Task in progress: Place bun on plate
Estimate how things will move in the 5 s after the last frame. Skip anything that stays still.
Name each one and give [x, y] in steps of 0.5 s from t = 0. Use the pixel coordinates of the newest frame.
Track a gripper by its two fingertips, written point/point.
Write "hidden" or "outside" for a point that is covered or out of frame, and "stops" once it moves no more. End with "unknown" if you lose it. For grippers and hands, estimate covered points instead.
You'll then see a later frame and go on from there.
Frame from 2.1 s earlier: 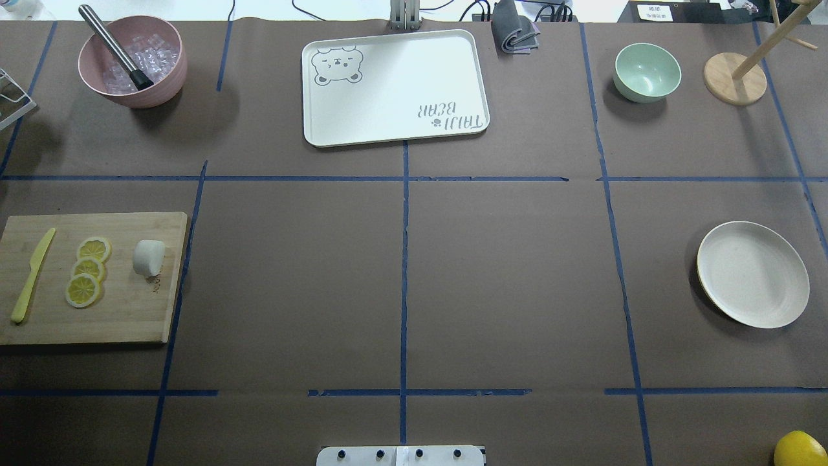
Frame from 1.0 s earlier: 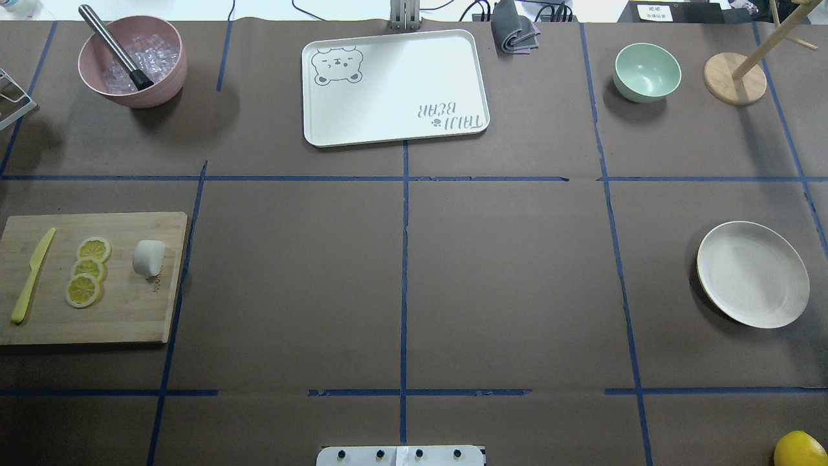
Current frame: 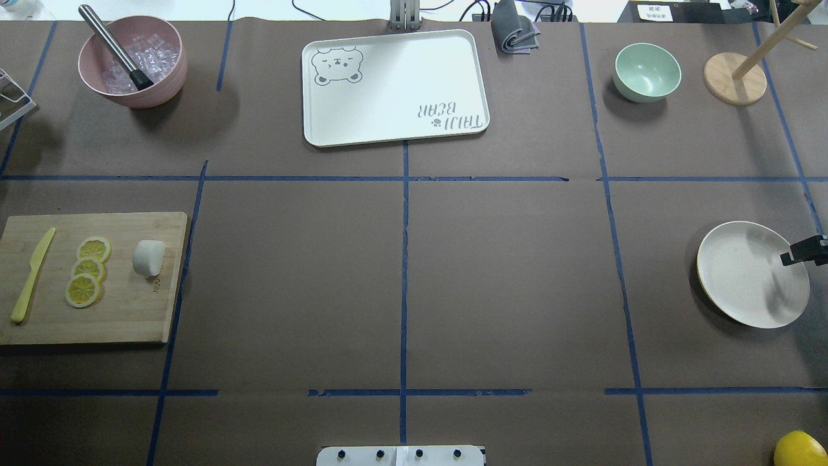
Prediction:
round cream plate: [753, 274] [741, 269] [730, 263] [648, 239] [513, 210] [424, 232] [396, 246] [392, 250] stops
robot's right gripper: [782, 260]/[814, 259] [789, 262]/[793, 262] [781, 257]/[783, 256] [723, 228]/[725, 229] [569, 213]/[571, 214] [463, 242]/[465, 243] [441, 263]/[443, 263] [446, 236]/[473, 247] [521, 183]/[569, 190] [707, 166]/[757, 155] outside

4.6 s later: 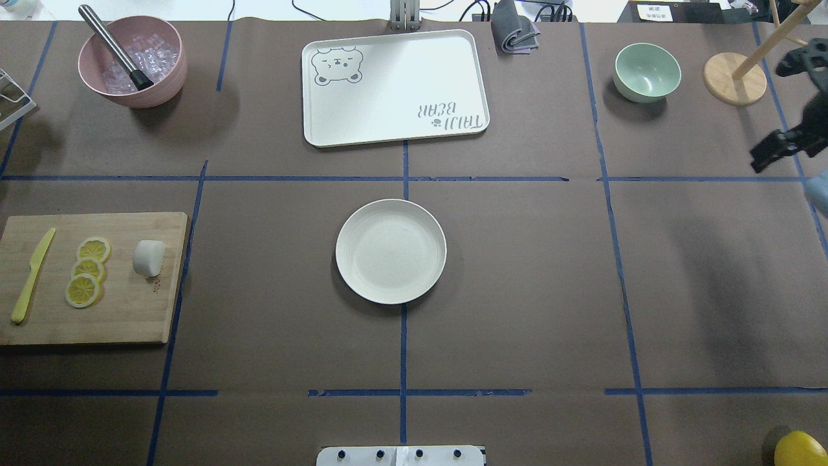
white bun: [149, 258] [149, 258] [149, 258] [149, 258] [149, 258] [149, 258] [149, 258] [163, 252] [216, 250] [305, 259] [394, 268]
robot's left gripper: outside outside outside [13, 181]/[61, 192] [97, 227]/[146, 234] [111, 245]/[159, 251] [124, 258]/[171, 264] [155, 260]/[166, 261] [211, 241]/[221, 241] [340, 253]/[351, 251] [395, 274]/[412, 269]
robot's right gripper: [762, 170]/[812, 155] outside outside stops

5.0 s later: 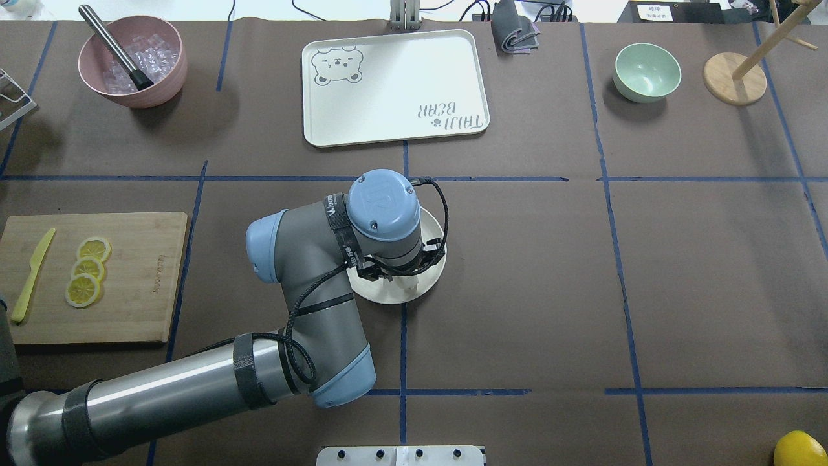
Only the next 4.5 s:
robot's left gripper: [394, 275]/[414, 270] [381, 277]/[428, 267] [292, 259]/[343, 259] [113, 212]/[162, 228] outside outside outside outside outside outside

